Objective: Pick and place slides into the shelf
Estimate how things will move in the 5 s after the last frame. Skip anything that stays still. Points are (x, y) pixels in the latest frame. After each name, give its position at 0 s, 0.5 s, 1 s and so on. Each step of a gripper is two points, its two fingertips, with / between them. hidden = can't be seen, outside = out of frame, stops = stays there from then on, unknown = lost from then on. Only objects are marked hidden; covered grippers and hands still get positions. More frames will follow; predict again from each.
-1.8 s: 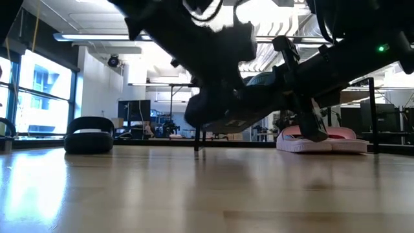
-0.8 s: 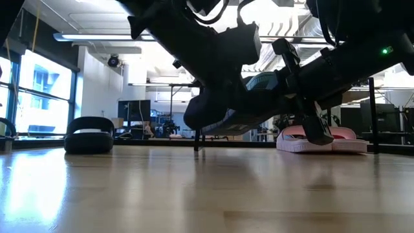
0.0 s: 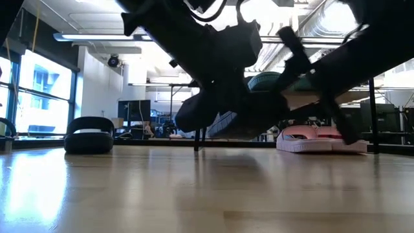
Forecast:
black slide sandal: (248, 118) (251, 123) (257, 129) (263, 132) (264, 134) (266, 136) (267, 136) stops
robot's left gripper: (251, 111)/(249, 116) (252, 116)/(249, 121) (255, 121)/(252, 125) (257, 131)/(254, 135) (262, 139)/(259, 142) (262, 138)/(259, 142) (265, 136)/(262, 139) (267, 133)/(260, 142) (271, 125)/(258, 141) (268, 125)/(254, 139) (263, 118)/(258, 122)
robot's right gripper: (261, 104)/(269, 119) (285, 58)/(296, 77) (308, 26)/(312, 34) (315, 19)/(315, 20) stops

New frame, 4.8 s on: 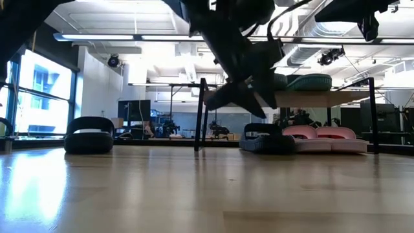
robot's left gripper: (274, 110)/(265, 120) (248, 126)/(247, 127) (184, 90)/(184, 90) (136, 50)/(136, 50) (72, 70)/(72, 71) (76, 89)/(72, 95) (79, 104)/(74, 115) (82, 104)/(85, 101) (80, 97)/(86, 94) (85, 105)/(84, 111) (89, 113)/(87, 121)
robot's right gripper: (315, 19)/(315, 19) (316, 18)/(316, 18) (316, 15)/(316, 15) (317, 13)/(317, 13) (317, 10)/(317, 10) (317, 9)/(317, 9) (317, 12)/(317, 12) stops

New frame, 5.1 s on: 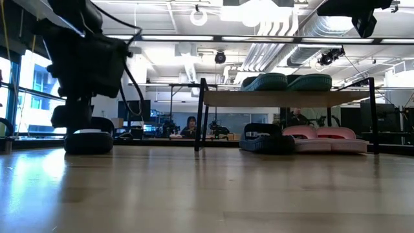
black slide sandal: (89, 137) (90, 137) (101, 94) (117, 43) (179, 81) (220, 111) (222, 116) (224, 120) (224, 122) (227, 129) (229, 135)
robot's left gripper: (89, 115)/(87, 124) (88, 125)/(88, 126) (114, 97)/(114, 98) (132, 32)/(132, 32) (199, 86)/(199, 86) (223, 104)/(223, 104) (220, 107)/(220, 107) (223, 108)/(223, 108) (223, 110)/(223, 110) (224, 125)/(224, 129) (227, 101)/(229, 113)

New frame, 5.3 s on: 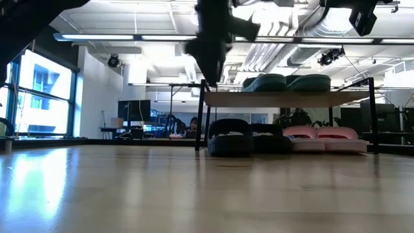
robot's left gripper: (217, 83)/(213, 89) (232, 46)/(230, 45) outside outside outside (207, 34)/(207, 34) (230, 119)/(230, 119) (242, 137)/(242, 137) (232, 145)/(232, 145) (226, 145)/(226, 145) (228, 142)/(228, 142)
robot's right gripper: (320, 4)/(320, 4) outside (334, 4)/(334, 4) (334, 4)/(334, 4) (333, 4)/(333, 4) (330, 9)/(330, 9) (328, 13)/(328, 14) (326, 18)/(326, 18) (327, 21)/(327, 21) stops

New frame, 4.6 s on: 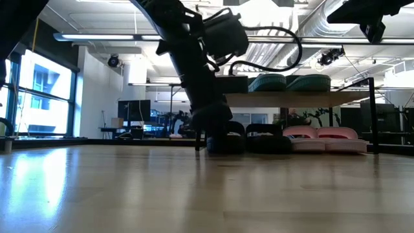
robot's left gripper: (225, 145)/(225, 145) (231, 140)/(231, 140) (236, 142)/(236, 142) (268, 114)/(268, 114) (258, 25)/(258, 25) (238, 51)/(238, 51) (240, 71)/(240, 71) (242, 85)/(242, 85) (246, 92)/(246, 92) stops
robot's right gripper: (327, 21)/(327, 21) (327, 21)/(327, 21) (327, 21)/(327, 21) (330, 21)/(330, 22) (331, 22)/(331, 22) (331, 33)/(331, 33) (331, 40)/(331, 40) (331, 41)/(331, 41) (331, 41)/(331, 41) (332, 44)/(332, 44) (341, 59)/(341, 59)

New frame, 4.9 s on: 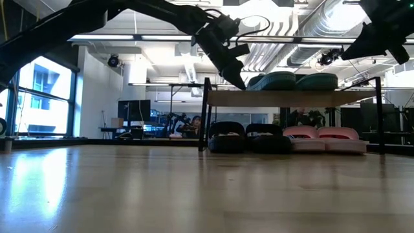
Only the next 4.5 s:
robot's left gripper: (247, 91)/(247, 91) (245, 87)/(245, 87) (246, 86)/(246, 86) (250, 84)/(250, 84) (248, 86)/(248, 86) (264, 59)/(264, 59) (281, 67)/(281, 67) (278, 75)/(278, 75) (276, 76)/(276, 76) (276, 73)/(276, 73)
robot's right gripper: (341, 59)/(341, 59) (345, 68)/(345, 68) (348, 78)/(348, 78) (340, 77)/(340, 77) stops

